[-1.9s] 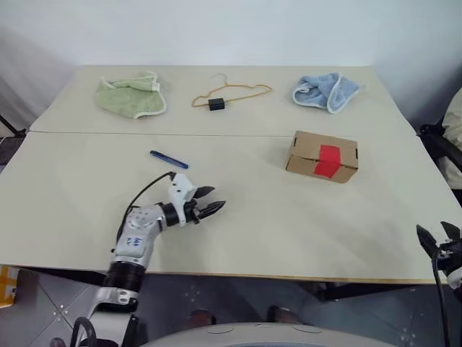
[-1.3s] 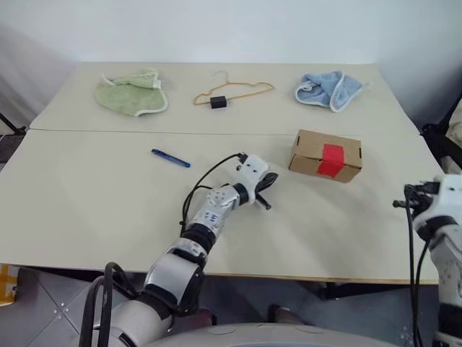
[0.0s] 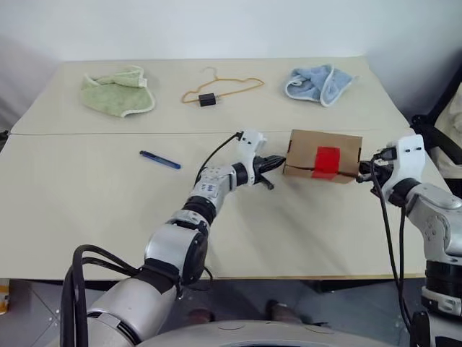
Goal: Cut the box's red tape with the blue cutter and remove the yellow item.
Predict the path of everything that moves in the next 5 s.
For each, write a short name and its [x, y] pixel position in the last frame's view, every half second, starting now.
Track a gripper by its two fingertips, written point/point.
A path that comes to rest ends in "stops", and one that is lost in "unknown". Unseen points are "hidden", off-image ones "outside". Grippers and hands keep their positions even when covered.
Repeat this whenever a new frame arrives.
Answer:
cardboard box with red tape: [323, 156] [305, 155] [307, 151] [303, 152] [293, 168] [282, 181] [285, 181] [293, 183] [303, 183] stops
left gripper: [284, 158]/[286, 160] [268, 168]/[269, 171] [271, 163]/[272, 166] [273, 178]/[274, 180] [285, 199]/[285, 201] [271, 184]/[271, 186] [243, 171]/[243, 173] [262, 156]/[263, 158] [271, 160]/[272, 163] [270, 163]/[271, 165] [269, 152]/[270, 154]
right gripper: [359, 167]/[360, 164] [339, 164]/[339, 161] [339, 159]/[339, 156] [339, 142]/[339, 140] [312, 139]/[313, 136] [298, 142]/[300, 139] [337, 165]/[338, 162] [331, 225]/[333, 222] [320, 214]/[322, 212] [334, 212]/[335, 209] [333, 215]/[335, 212]

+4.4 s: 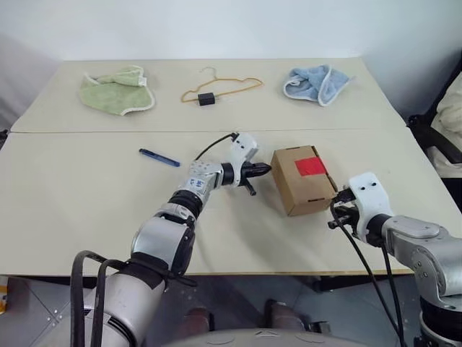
cardboard box with red tape: [303, 181] [305, 181] [307, 181] [307, 177] [302, 176] [298, 176] [294, 176] [291, 175] [293, 174] [298, 176] [297, 179]
left gripper: [271, 166]/[271, 168] [267, 151]/[269, 153] [275, 157]/[276, 159] [274, 159]/[274, 161] [270, 160]/[271, 162] [274, 176]/[275, 179] [279, 193]/[279, 195] [264, 188]/[265, 190] [245, 165]/[246, 167] [254, 152]/[255, 154] [266, 156]/[267, 158]
right gripper: [334, 210]/[335, 207] [334, 216]/[335, 213] [331, 210]/[333, 207] [331, 207]/[332, 205] [359, 187]/[359, 184] [333, 173]/[334, 170] [308, 160]/[309, 157] [307, 143]/[309, 140] [332, 149]/[334, 146] [341, 197]/[342, 194] [319, 206]/[321, 203]

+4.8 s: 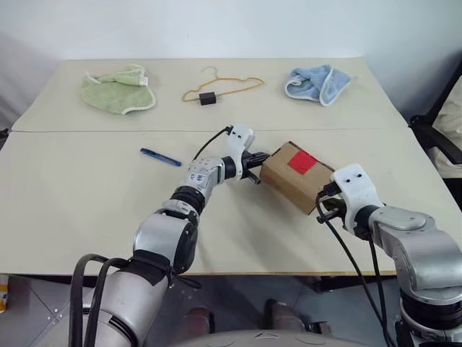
cardboard box with red tape: [299, 177] [293, 183] [288, 190] [288, 194] [289, 194] [289, 194] [289, 194] [289, 194] [290, 195] stops
left gripper: [269, 153]/[270, 155] [262, 159]/[263, 162] [254, 169]/[254, 172] [248, 174]/[248, 176] [229, 151]/[231, 153] [209, 134]/[220, 135] [192, 135]/[214, 132] [176, 136]/[209, 129] [171, 150]/[198, 137] [169, 163]/[189, 142] [169, 162]/[185, 146]
right gripper: [322, 204]/[323, 201] [315, 210]/[317, 207] [309, 218]/[311, 215] [322, 227]/[323, 224] [359, 197]/[361, 194] [352, 164]/[362, 157] [335, 167]/[351, 153] [317, 171]/[339, 150] [312, 169]/[331, 145] [305, 168]/[321, 142] [306, 162]/[320, 136]

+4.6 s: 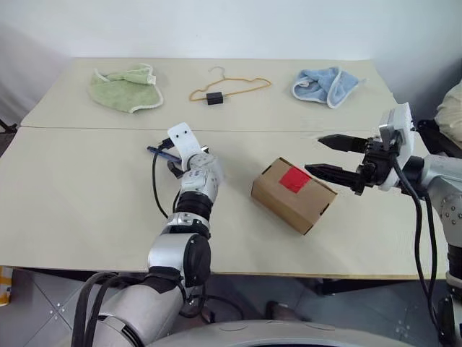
cardboard box with red tape: [294, 196] [293, 196] [292, 195] [290, 195] [285, 194] [283, 193] stops
blue cutter: [167, 155] [167, 155] [168, 155] [167, 155] [162, 158] [159, 165] [203, 196] [213, 227] [213, 232] stops
left gripper: [169, 163]/[189, 142] [169, 162]/[184, 147] [170, 160]/[179, 152] [169, 159]/[174, 156] [165, 162]/[170, 158] [161, 170]/[165, 167] [203, 203]/[203, 205] [210, 237]/[208, 239] [209, 243]/[207, 244] [210, 237]/[205, 239] [210, 227]/[208, 234]
right gripper: [304, 166]/[318, 140] [306, 162]/[320, 135] [309, 157]/[323, 130] [311, 154]/[324, 128] [311, 155]/[326, 129] [312, 159]/[326, 134] [312, 163]/[327, 139] [311, 167]/[328, 144] [313, 168]/[330, 146] [314, 168]/[331, 146] [311, 172]/[327, 149]

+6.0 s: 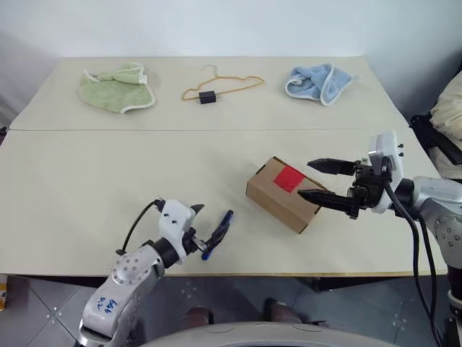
left gripper: [204, 205]/[230, 223] [200, 213]/[225, 231] [201, 220]/[227, 240] [203, 232]/[228, 253] [202, 230]/[223, 247] [202, 229]/[219, 240] [208, 231]/[216, 237] [213, 231]/[216, 235] [218, 229]/[218, 234] [219, 231]/[218, 237] [218, 237]/[216, 242]
right gripper: [297, 192]/[307, 164] [299, 191]/[309, 164] [297, 192]/[309, 166] [297, 198]/[308, 174] [298, 199]/[309, 174] [299, 200]/[310, 174] [300, 199]/[311, 173] [298, 204]/[308, 176] [283, 232]/[287, 193] [260, 243]/[263, 222] [250, 241]/[251, 235]

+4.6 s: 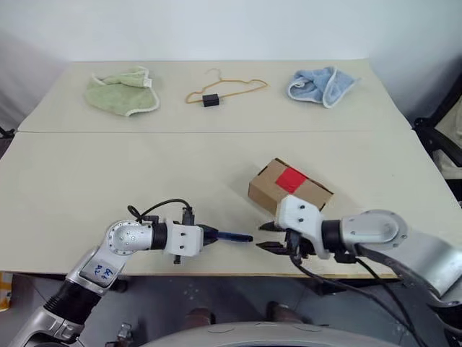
cardboard box with red tape: [289, 196] [286, 195] [286, 196] [284, 196] [280, 194] [274, 194] stops
blue cutter: [224, 236] [223, 242] [223, 244] [221, 247] [219, 250] [212, 254] stops
left gripper: [219, 231]/[218, 237] [217, 238]/[216, 244] [217, 240]/[216, 245] [216, 242]/[215, 248] [213, 246]/[212, 251] [207, 249]/[206, 255] stops
right gripper: [256, 244]/[258, 228] [248, 241]/[250, 237] [243, 243]/[245, 240] [239, 251]/[240, 247] [238, 253]/[238, 249] [235, 255]/[235, 251] [232, 255]/[233, 251] [231, 256]/[232, 252] [233, 255]/[233, 251] [237, 251]/[238, 247] [235, 255]/[235, 252]

